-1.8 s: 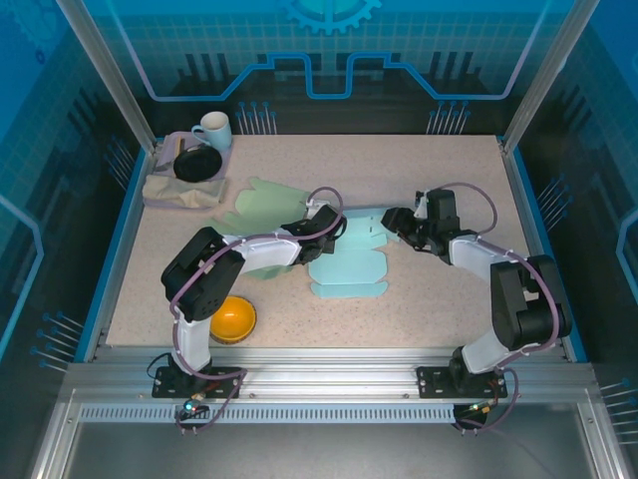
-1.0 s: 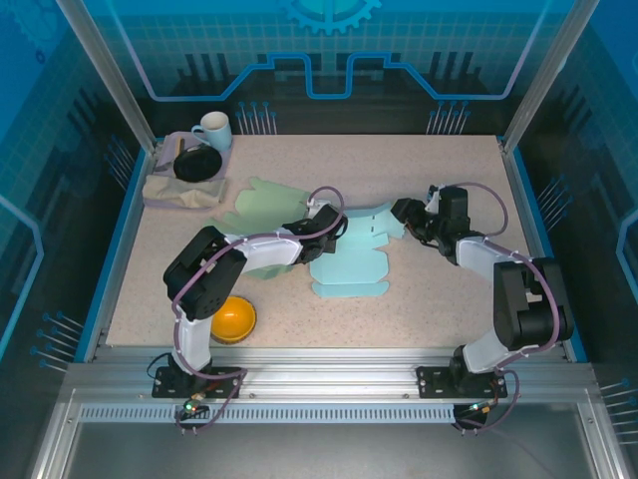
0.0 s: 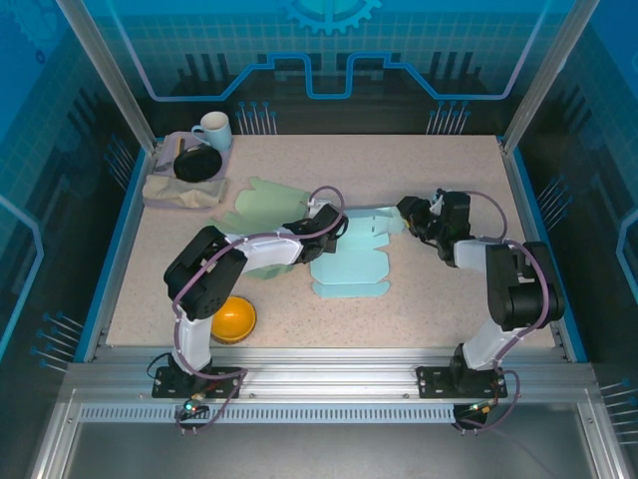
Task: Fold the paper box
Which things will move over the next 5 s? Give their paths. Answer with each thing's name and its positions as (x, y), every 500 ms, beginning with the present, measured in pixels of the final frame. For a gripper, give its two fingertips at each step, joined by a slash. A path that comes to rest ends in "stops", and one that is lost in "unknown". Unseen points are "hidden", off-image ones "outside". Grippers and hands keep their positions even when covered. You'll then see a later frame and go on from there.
robot's right gripper: (397, 204)/(401, 213) (388, 216)/(393, 222) (371, 214)/(377, 219) (379, 228)/(386, 234) (374, 229)/(381, 234) (358, 231)/(365, 235) (374, 215)/(386, 216) (409, 216)/(423, 205) (405, 235)/(415, 222) (396, 238)/(406, 225) (412, 230)/(423, 217)

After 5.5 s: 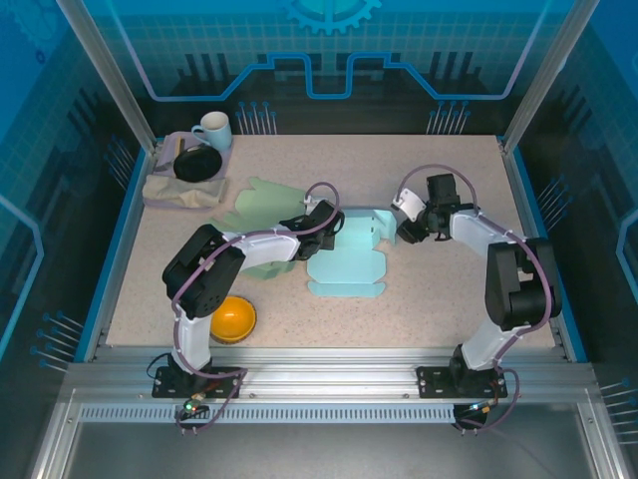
light blue paper box: (348, 250) (347, 250) (349, 248) (351, 246) (355, 242) (360, 246) (368, 241) (364, 243) (348, 239) stops
robot's left gripper: (317, 232)/(319, 232) (318, 232)/(319, 233) (318, 232)/(320, 233) (318, 234)/(319, 234) (319, 237)/(321, 236) (328, 242)/(330, 242) (328, 238)/(330, 238) (327, 235)/(329, 235) (306, 239)/(307, 239) stops
robot's right gripper: (401, 230)/(412, 217) (390, 236)/(399, 223) (380, 236)/(389, 222) (374, 229)/(386, 218) (371, 225)/(384, 214) (373, 224)/(384, 215) (385, 215)/(398, 208) (383, 211)/(399, 204) (374, 226)/(390, 218) (357, 222)/(373, 213) (361, 221)/(368, 218)

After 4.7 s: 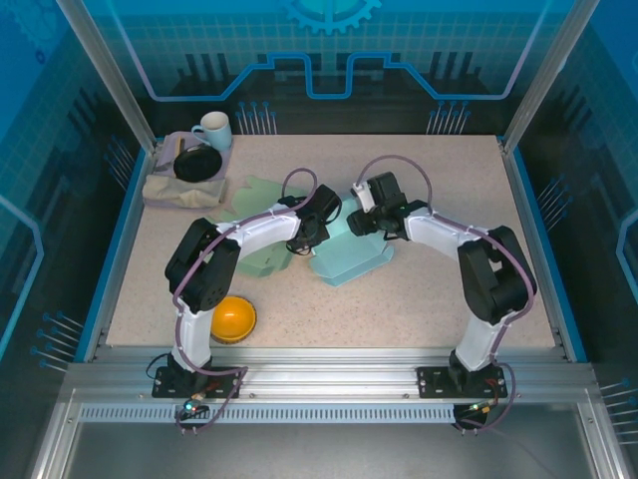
light blue paper box: (346, 241) (351, 238) (350, 249) (348, 263) (346, 276) (346, 277) (346, 277) (344, 276) (343, 274) (342, 271) (343, 264)
robot's left gripper: (306, 241)/(308, 240) (310, 238)/(312, 237) (307, 238)/(309, 238) (327, 239)/(328, 239) (338, 242)/(339, 243) (342, 244)/(344, 245) (332, 242)/(342, 251) (324, 243)/(333, 252) (326, 241)/(334, 249) (336, 236)/(337, 237) (337, 230)/(338, 231)
robot's right gripper: (354, 221)/(370, 213) (366, 216)/(369, 215) (358, 221)/(374, 215) (386, 207)/(406, 201) (381, 252)/(399, 248) (380, 252)/(398, 248) (380, 251)/(398, 248) (378, 251)/(396, 247) (375, 249)/(393, 244) (372, 248)/(390, 243) (374, 242)/(392, 239)

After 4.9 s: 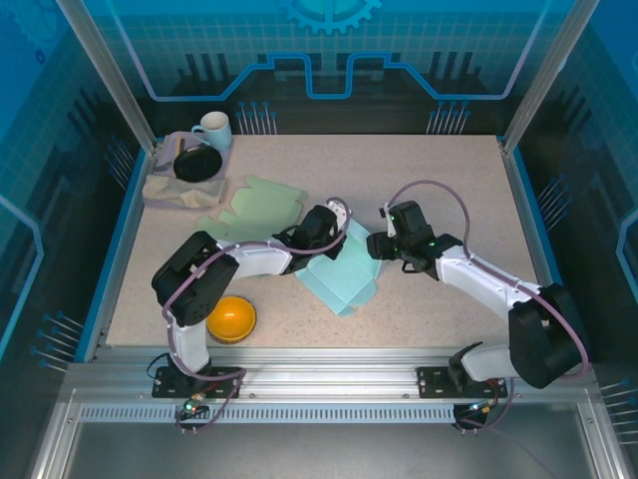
light blue paper box: (342, 264) (344, 264) (342, 259) (340, 252) (341, 252) (322, 269) (312, 277) (313, 277) (323, 277) (322, 261) (318, 264)
robot's left gripper: (337, 232)/(339, 233) (332, 231)/(340, 236) (325, 237)/(335, 243) (332, 234)/(335, 235) (334, 229)/(338, 231) (294, 236)/(311, 235) (254, 261)/(278, 254) (266, 291)/(286, 282) (283, 279)/(283, 279) (302, 222)/(303, 222) (314, 234)/(315, 235)
robot's right gripper: (373, 243)/(392, 240) (374, 241)/(393, 239) (370, 238)/(388, 236) (367, 234)/(385, 231) (371, 232)/(387, 231) (392, 262)/(409, 263) (390, 262)/(407, 263) (386, 262)/(404, 261) (387, 260)/(405, 259) (382, 223)/(400, 217) (353, 244)/(367, 236)

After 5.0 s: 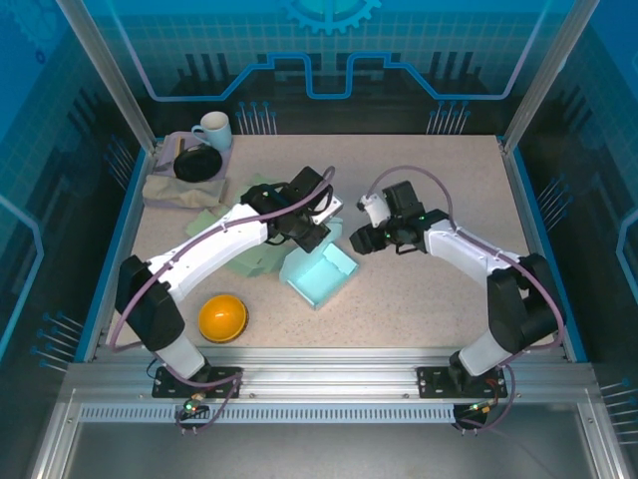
light blue paper box: (318, 264) (318, 262) (320, 260) (322, 257) (324, 255) (328, 252) (330, 252) (332, 250) (334, 247) (335, 251) (341, 260)
robot's left gripper: (314, 234)/(314, 234) (292, 236)/(312, 251) (306, 244)/(308, 245) (308, 239)/(308, 239) (306, 240)/(307, 240) (305, 236)/(305, 236) (306, 235)/(306, 236) (304, 235)/(305, 235) (305, 231)/(306, 231) (305, 236)/(306, 236) (326, 237)/(326, 238)
robot's right gripper: (353, 241)/(367, 233) (355, 261)/(370, 253) (344, 251)/(357, 241) (343, 250)/(354, 240) (348, 254)/(358, 245) (350, 261)/(358, 252) (354, 263)/(359, 254) (363, 251)/(365, 247) (366, 243)/(367, 240) (362, 236)/(373, 224) (407, 221)/(425, 220)

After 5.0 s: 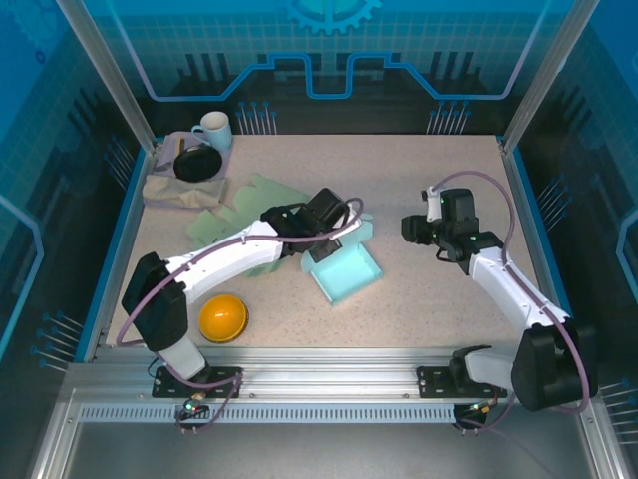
light blue paper box: (342, 260) (345, 250) (349, 248) (354, 245) (354, 250) (356, 252) (357, 257) (359, 262) (357, 246) (353, 242) (351, 241)
robot's left gripper: (326, 236)/(327, 237) (335, 231)/(336, 232) (336, 231)/(337, 232) (342, 230)/(342, 231) (342, 232)/(343, 233) (344, 232)/(344, 232) (344, 232)/(344, 233) (346, 233)/(346, 234) (347, 223)/(347, 224) (335, 219)/(336, 220) (331, 222)/(331, 222)
robot's right gripper: (406, 223)/(425, 222) (390, 226)/(406, 228) (383, 216)/(397, 223) (383, 206)/(397, 214) (394, 196)/(407, 205) (368, 211)/(382, 220) (366, 217)/(379, 228) (367, 216)/(379, 229) (397, 192)/(412, 196) (393, 218)/(400, 211) (376, 220)/(380, 209)

